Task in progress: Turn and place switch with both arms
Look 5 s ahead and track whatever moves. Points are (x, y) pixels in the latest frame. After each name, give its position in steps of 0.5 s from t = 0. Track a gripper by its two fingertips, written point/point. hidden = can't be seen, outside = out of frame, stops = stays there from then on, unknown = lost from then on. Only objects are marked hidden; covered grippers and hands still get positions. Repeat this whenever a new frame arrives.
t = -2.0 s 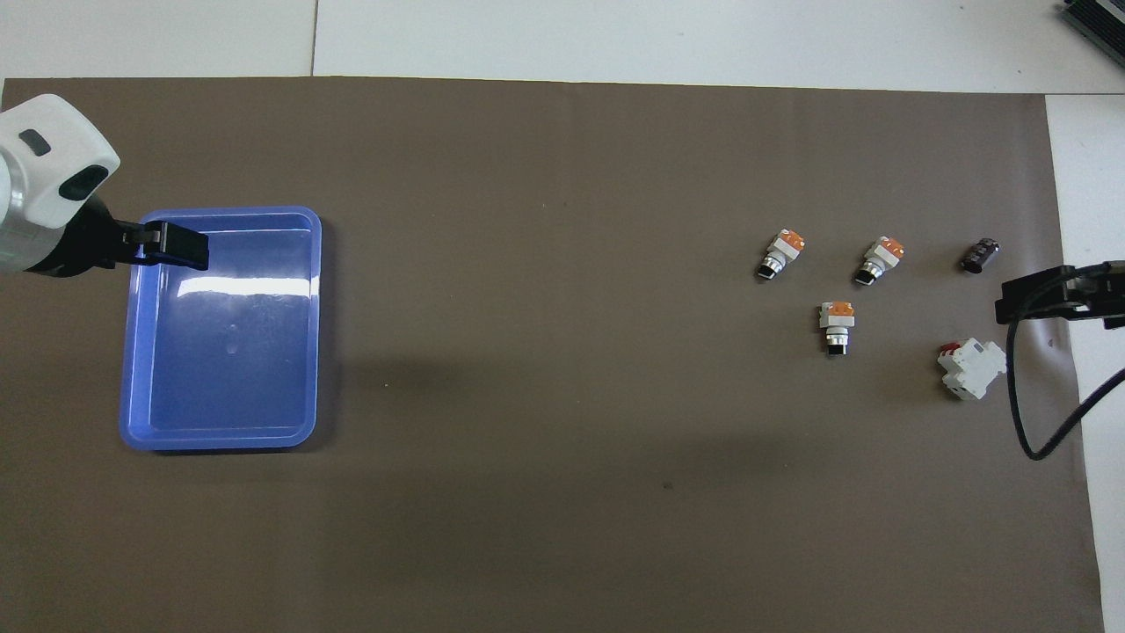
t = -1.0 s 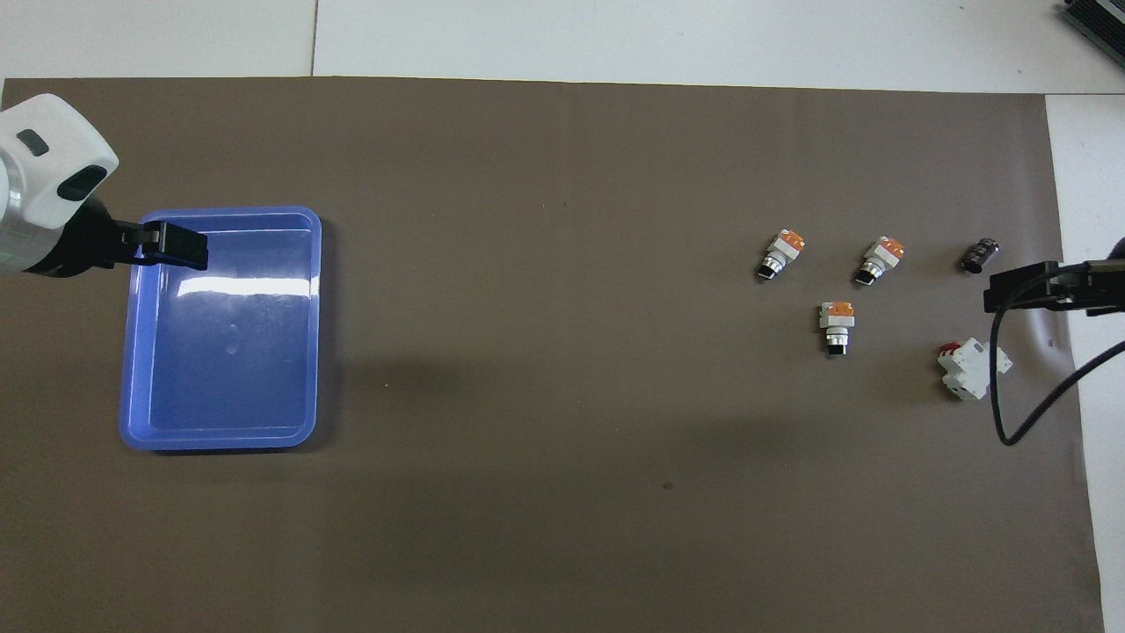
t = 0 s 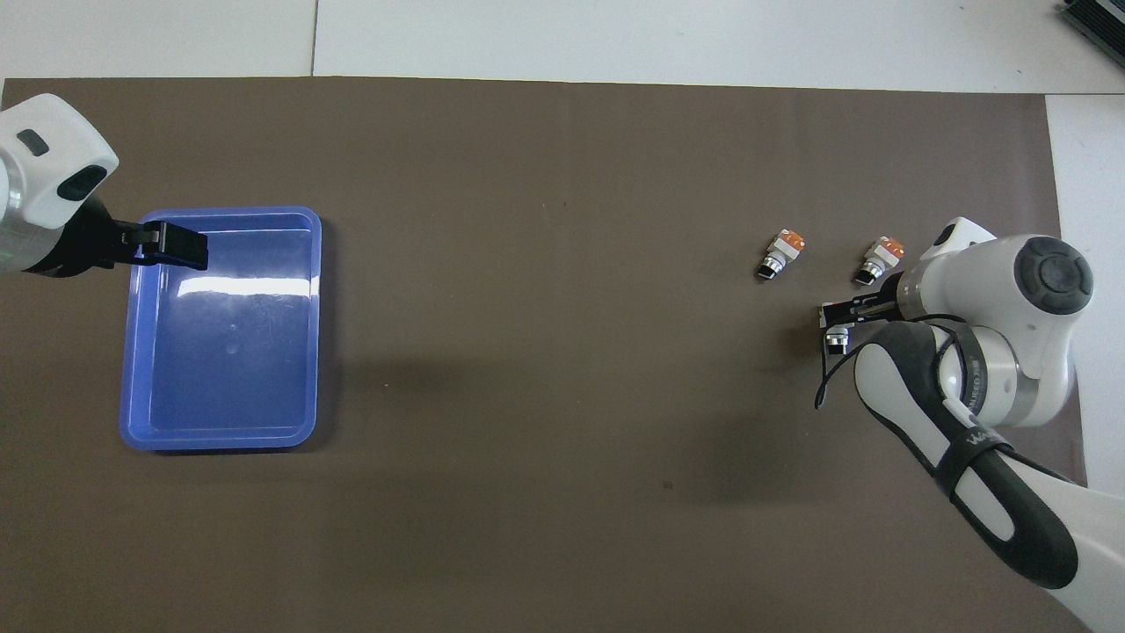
white and orange selector switch with black knob: (837, 327) (837, 327) (837, 327) (842, 327) (842, 336) (781, 292) (674, 250) (574, 256) (495, 237) (423, 244) (418, 254)
robot's left gripper: (198, 258)/(111, 257) (198, 258)/(111, 257) (198, 258)/(111, 257) (198, 258)/(110, 257) (198, 258)/(110, 257) (198, 258)/(110, 257) (198, 258)/(110, 257) (205, 258)/(117, 256) (314, 264)/(231, 276) (354, 244)/(290, 276) (371, 240)/(325, 258)
robot's right gripper: (889, 302)/(830, 314) (872, 300)/(815, 306) (859, 305)/(806, 311) (847, 312)/(819, 315) (843, 323)/(818, 322) (785, 295)/(766, 273) (691, 264)/(682, 232) (579, 279)/(573, 244) (505, 260)/(505, 223) (430, 263)/(429, 225) (427, 277)/(425, 239)

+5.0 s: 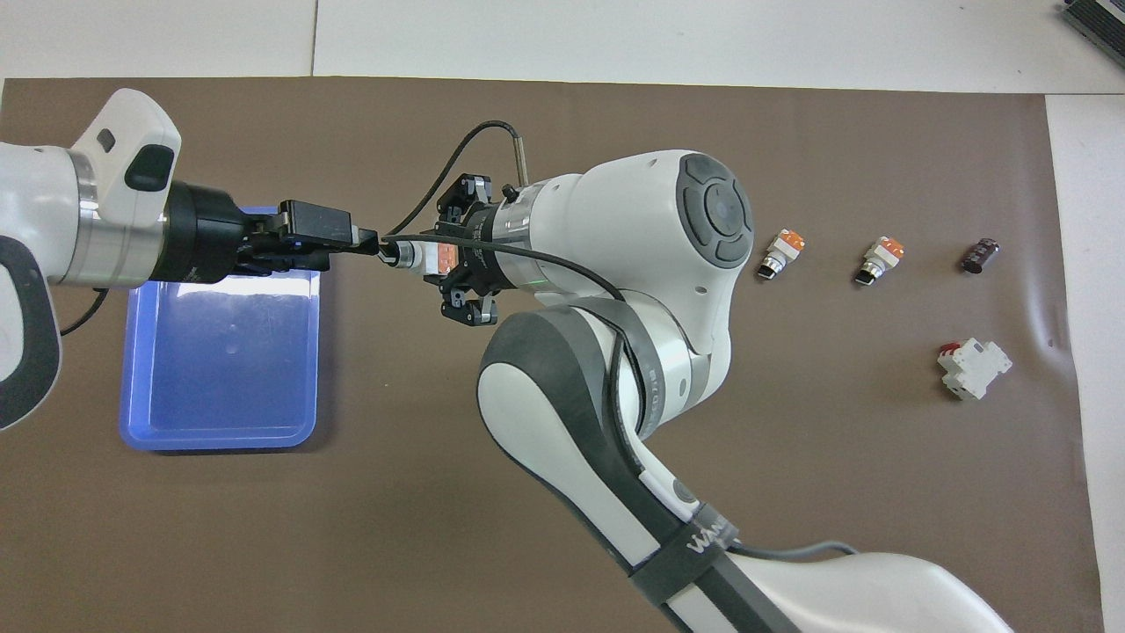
robot's left gripper: (371, 241)/(326, 258) (375, 251)/(340, 256) (379, 251)/(353, 251) (395, 258)/(369, 256) (397, 261)/(381, 260) (398, 264)/(391, 263) (400, 262)/(394, 262) (402, 263)/(396, 265) (404, 261)/(398, 267) (402, 259)/(397, 267) (397, 253)/(395, 263)

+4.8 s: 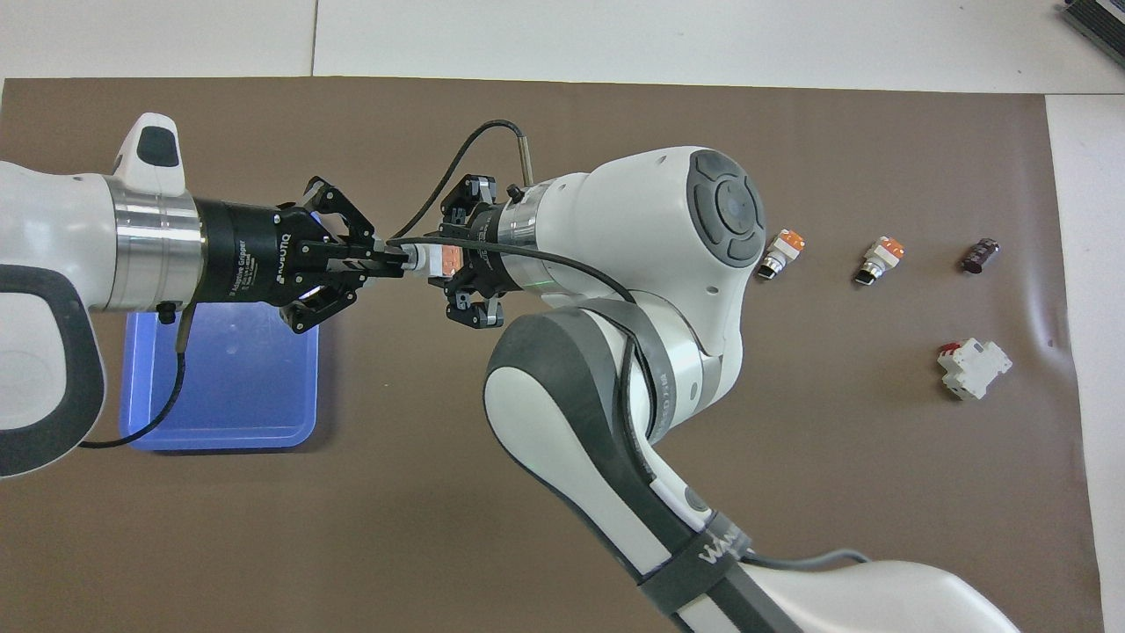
white and orange selector switch with black knob: (424, 258) (422, 257) (422, 255) (422, 253) (414, 244) (399, 235) (358, 223) (277, 241) (207, 269) (185, 305) (169, 327)
robot's left gripper: (399, 254)/(396, 264) (393, 249)/(392, 259) (391, 245)/(390, 256) (390, 244)/(390, 255) (376, 233)/(376, 244) (368, 226)/(368, 237) (326, 216)/(326, 226) (249, 220)/(248, 230) (176, 262)/(172, 268) (159, 298)/(152, 302) (149, 321)/(141, 323)
robot's right gripper: (433, 280)/(430, 241) (431, 278)/(429, 239) (431, 275)/(428, 237) (430, 274)/(428, 236) (434, 295)/(429, 233) (439, 310)/(431, 224) (438, 312)/(431, 226) (484, 313)/(458, 232) (649, 264)/(581, 218) (887, 212)/(800, 191) (1012, 245)/(921, 212)

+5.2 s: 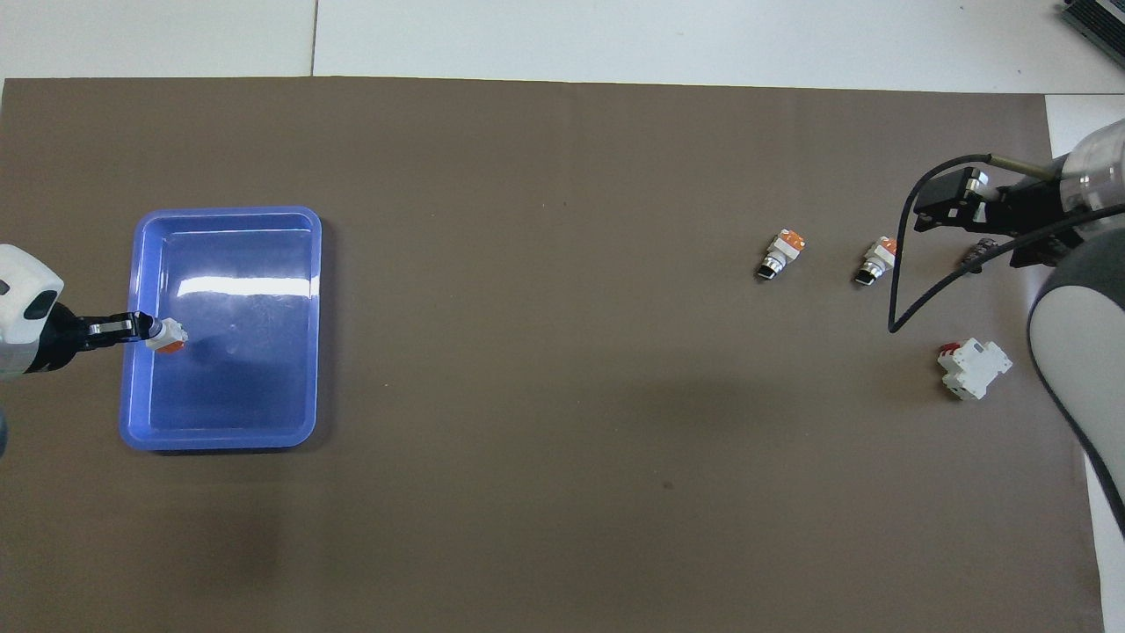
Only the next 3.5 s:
white and orange selector switch with black knob: (163, 334) (158, 348) (153, 353) stops
robot's left gripper: (140, 329)/(132, 331) (135, 342)/(127, 342) (130, 350)/(122, 350) (135, 325)/(77, 324) (193, 261)/(126, 256) (261, 253)/(185, 244) (207, 248)/(112, 242) (182, 243)/(86, 247)
robot's right gripper: (1012, 255)/(923, 222) (1011, 270)/(919, 249) (1042, 276)/(947, 265) (1043, 294)/(947, 283) (1062, 313)/(962, 301) stops

